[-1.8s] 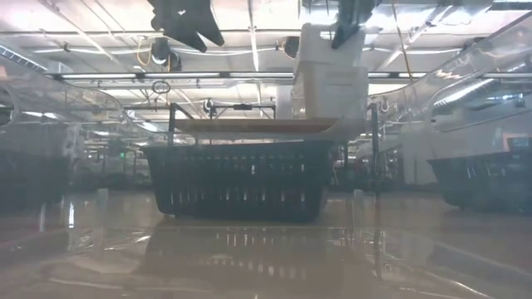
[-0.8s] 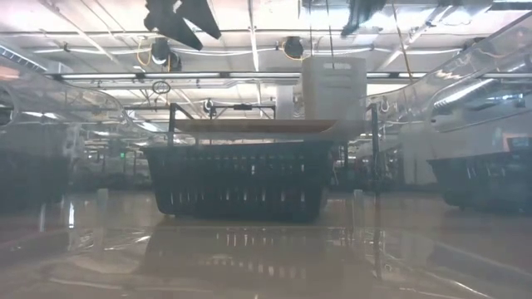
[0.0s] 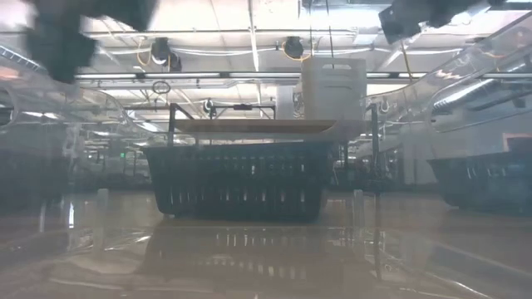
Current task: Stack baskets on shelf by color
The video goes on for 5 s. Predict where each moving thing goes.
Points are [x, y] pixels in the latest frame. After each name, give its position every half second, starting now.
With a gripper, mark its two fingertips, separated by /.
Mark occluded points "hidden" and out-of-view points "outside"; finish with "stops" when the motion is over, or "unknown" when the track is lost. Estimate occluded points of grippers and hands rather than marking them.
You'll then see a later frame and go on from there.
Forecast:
clear plastic bin: hidden hidden hidden hidden [8, 37] [233, 3] [256, 42] [260, 74] [268, 98] stops
robot's left gripper: [64, 95]/[64, 66] outside outside outside outside outside [245, 33]/[245, 33] [249, 77]/[249, 77] [252, 76]/[254, 74] [249, 76]/[251, 75] [247, 73]/[249, 74]
robot's right gripper: [400, 16]/[385, 25] [391, 23]/[379, 30] [389, 20]/[376, 26] [393, 28]/[380, 34] [395, 26]/[381, 32] [391, 20]/[377, 25] [394, 24]/[380, 31] [395, 26]/[381, 33] [394, 29]/[380, 35] [387, 38]/[375, 43] [385, 50]/[374, 55]

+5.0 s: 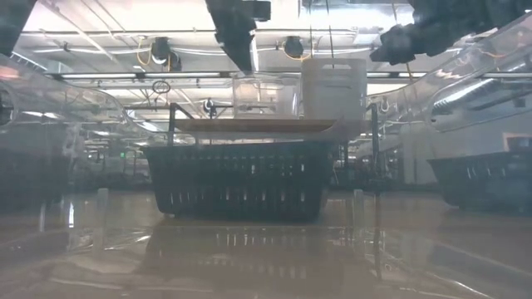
clear plastic bin: hidden hidden hidden hidden hidden hidden hidden hidden hidden [522, 148] [516, 120]
robot's left gripper: [247, 73]/[249, 74] [241, 37]/[242, 33] [235, 96]/[238, 98] [239, 98]/[242, 100] [246, 53]/[248, 52] [284, 34]/[288, 34] [276, 49]/[280, 45] [272, 34]/[277, 29] [266, 42]/[271, 38] stops
robot's right gripper: [385, 50]/[374, 55] [385, 50]/[374, 55] [373, 28]/[363, 31] [374, 30]/[364, 34] [434, 4]/[412, 21] outside/[506, 12] outside outside outside outside outside

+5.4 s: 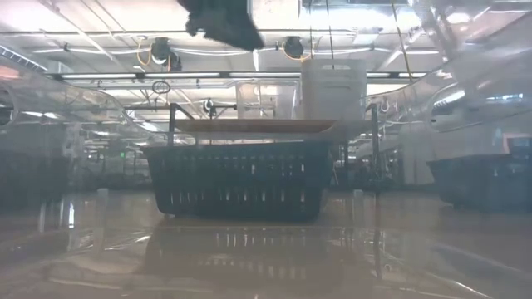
clear plastic bin: [486, 42] [312, 2] [273, 35] [273, 50] [271, 66] [264, 85] stops
robot's left gripper: [253, 48]/[261, 46] [200, 7]/[208, 4] [202, 61]/[208, 62] [201, 69]/[207, 69] [201, 70]/[207, 70] [201, 70]/[207, 70] [207, 64]/[213, 64] [247, 18]/[250, 15] [259, 53]/[259, 51] [261, 48]/[260, 46] [257, 50]/[255, 49]
robot's right gripper: outside outside [269, 29]/[269, 29] [276, 58]/[276, 58] [277, 54]/[277, 55] [278, 56]/[278, 57] [277, 29]/[277, 30] [317, 7]/[315, 11] [341, 26]/[339, 30] [347, 27]/[345, 30] [347, 30]/[345, 33]

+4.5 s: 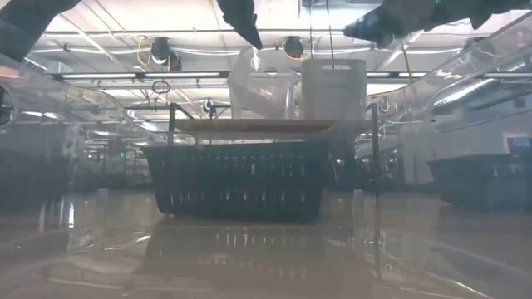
clear plastic bin: [262, 83] [262, 83] [263, 84] [267, 77] [268, 73] [264, 83] [262, 78] [261, 88] [267, 94] stops
robot's left gripper: [261, 48]/[260, 46] [257, 50]/[255, 49] [255, 61]/[252, 60] [254, 61]/[254, 61] [265, 56]/[265, 56] [265, 74]/[265, 74] [261, 56]/[262, 55] [258, 69]/[258, 69] [256, 70]/[256, 70] [255, 76]/[255, 76] [250, 78]/[250, 77]
robot's right gripper: [347, 27]/[345, 30] [347, 30]/[345, 33] [348, 31]/[346, 35] [348, 32]/[346, 35] [350, 37]/[348, 40] [353, 44]/[351, 48] [358, 41]/[355, 44] stops

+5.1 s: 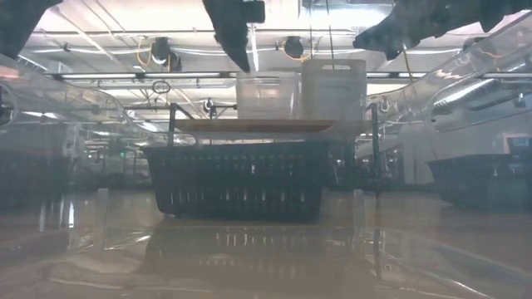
clear plastic bin: [254, 170] [254, 170] [254, 170] [254, 170] [243, 168] [269, 90] [287, 37] hidden [266, 40] [267, 55] [268, 70]
black slotted basket: [241, 180] [241, 180] [241, 180] [241, 180] [241, 180] [249, 180] [254, 180] stops
robot's left gripper: [249, 73]/[248, 72] [228, 52]/[230, 47] [200, 55]/[206, 49] outside [144, 27]/[155, 9] [156, 32]/[167, 18] [164, 6]/outside [163, 5]/[171, 4] [162, 33]/[171, 37] [166, 32]/[174, 35] [166, 34]/[175, 36]
robot's right gripper: [357, 38]/[354, 42] [361, 10]/[354, 16] outside [512, 60]/[468, 56] [486, 27]/[444, 14] [475, 127]/[436, 114] outside outside [267, 35]/[267, 35] [273, 55]/[273, 55] [281, 60]/[281, 61]

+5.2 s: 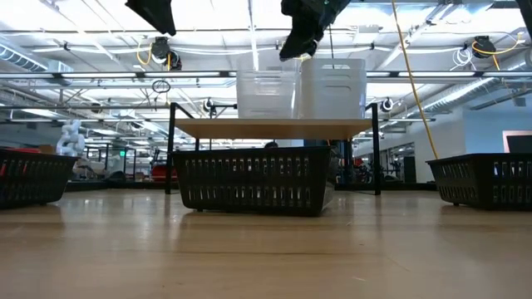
clear plastic bin: [269, 76] [269, 78] [269, 78] [269, 78] [269, 78] [269, 78] [268, 83] [268, 92] stops
black slotted basket: [254, 180] [254, 180] [254, 180] [236, 145] [207, 65] [202, 47] [200, 81] [207, 99] [208, 104] stops
robot's left gripper: [166, 34]/[175, 36] [176, 42]/[185, 42] [174, 66]/[184, 64] [168, 99]/[174, 103] [147, 65]/[156, 63] [136, 59]/[145, 55] [141, 67]/[150, 66] [140, 69]/[149, 68] [142, 76]/[151, 75] [157, 74]/[165, 73] [157, 74]/[166, 73]
robot's right gripper: [281, 57]/[282, 60] outside/[319, 4] [374, 104]/[341, 108] [324, 182]/[303, 178] [210, 20]/[210, 20] [213, 46]/[213, 46] [204, 85]/[204, 85] [209, 92]/[209, 92] [232, 35]/[236, 31] [266, 52]/[268, 58] [264, 78]/[267, 80]

